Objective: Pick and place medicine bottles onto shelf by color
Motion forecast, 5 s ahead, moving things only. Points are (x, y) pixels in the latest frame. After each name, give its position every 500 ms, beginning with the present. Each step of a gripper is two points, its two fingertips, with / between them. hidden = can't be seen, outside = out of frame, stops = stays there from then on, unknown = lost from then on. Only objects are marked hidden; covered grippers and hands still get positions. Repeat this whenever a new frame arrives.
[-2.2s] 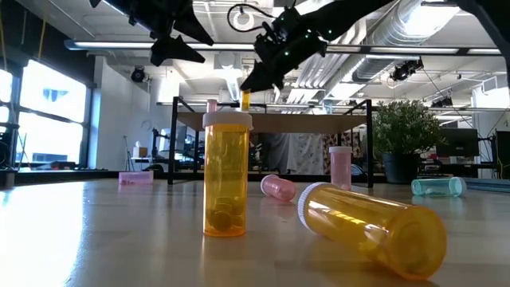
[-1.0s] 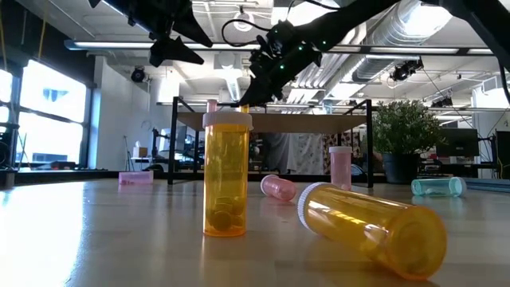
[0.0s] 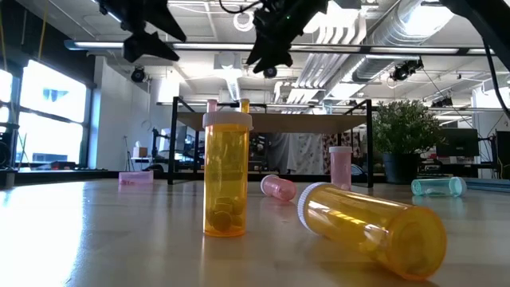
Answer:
purple pill bottle: hidden hidden hidden hidden hidden hidden hidden (105, 42) (195, 2) hidden hidden
robot's left gripper: (179, 58)/(185, 40) (105, 72)/(93, 48) (20, 90)/outside outside outside outside outside (141, 51)/(135, 33) (227, 3)/outside outside outside
robot's right gripper: (250, 64)/(255, 72) (252, 51)/(258, 62) (252, 35)/(257, 49) (252, 24)/(257, 40) outside/(273, 7) outside outside outside outside outside outside

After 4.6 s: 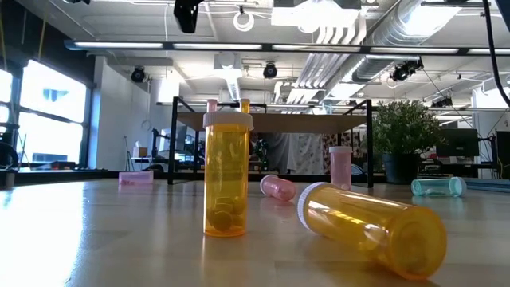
purple pill bottle: hidden hidden hidden hidden hidden hidden (311, 30) (297, 61) (288, 90) (290, 104) (290, 109)
robot's left gripper: outside outside outside outside outside outside outside (210, 15)/(220, 3) (209, 25)/(219, 14) stops
robot's right gripper: outside outside outside outside outside outside outside/(313, 4) (288, 57)/(290, 60) (279, 96)/(282, 98) (285, 102)/(288, 104) (284, 105)/(287, 107)

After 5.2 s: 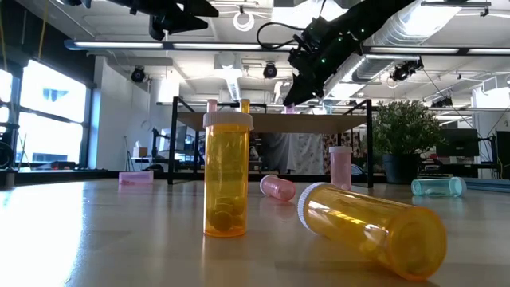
robot's left gripper: (209, 25)/(219, 15) (209, 25)/(219, 15) (209, 28)/(219, 19) (195, 46)/(202, 33) (179, 57)/(183, 45) (177, 55)/(181, 42) (177, 55)/(180, 42) (177, 55)/(181, 40) (192, 39)/(193, 17) (223, 15)/outside outside
robot's right gripper: (285, 105)/(287, 107) (285, 106)/(289, 108) (284, 86)/(288, 90) (296, 62)/(301, 72) (321, 64)/(326, 77) (383, 66)/(395, 81) (455, 62)/(471, 75) outside outside outside outside

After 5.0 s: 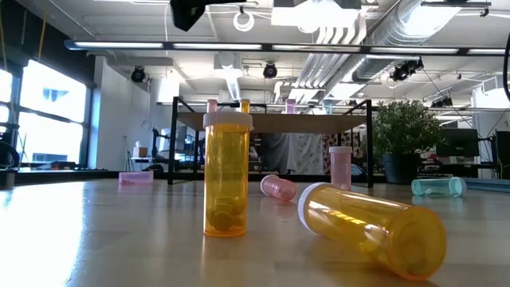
teal pill bottle: (438, 187) (438, 187) (438, 187) (438, 187) (438, 187) (438, 187) (438, 187) (413, 165) (352, 111) (325, 70) (298, 29)
robot's left gripper: outside outside (240, 21)/outside (240, 22)/outside (242, 27)/(247, 1) (242, 31)/(247, 9) (239, 35)/(244, 13) (232, 44)/(234, 17) (228, 48)/(231, 17) (235, 39)/(246, 5) (255, 8)/outside
robot's right gripper: outside outside outside/(490, 118) (461, 148)/(446, 152) (454, 163)/(443, 166) (453, 186)/(442, 186) (447, 197)/(441, 197) (436, 189)/(433, 190) (351, 115)/(351, 118) (312, 62)/(309, 64) (286, 24)/(281, 21)

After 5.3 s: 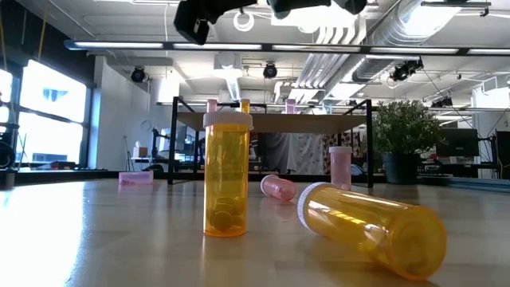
teal pill bottle: (282, 5) hidden hidden hidden hidden hidden hidden hidden (261, 2) hidden hidden
robot's left gripper: outside outside outside outside outside outside outside outside (268, 3)/outside outside outside
robot's right gripper: (274, 8)/(270, 3) outside outside outside outside outside (274, 4)/outside (280, 11)/(285, 8) outside outside outside

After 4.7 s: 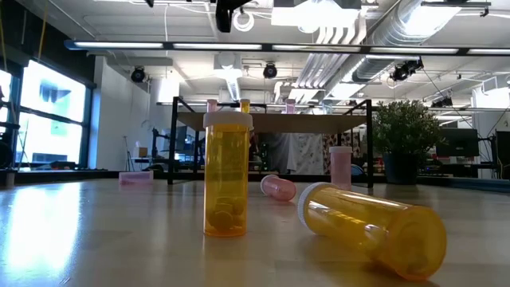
teal pill bottle: hidden hidden hidden hidden hidden hidden hidden hidden (337, 67) (333, 92) (330, 101)
robot's left gripper: outside outside outside outside outside outside outside (250, 0)/outside (248, 9)/outside stops
robot's right gripper: outside outside outside outside outside outside outside (334, 27)/(338, 31) (333, 61)/(337, 64) (327, 89)/(332, 91) (325, 97)/(330, 99)

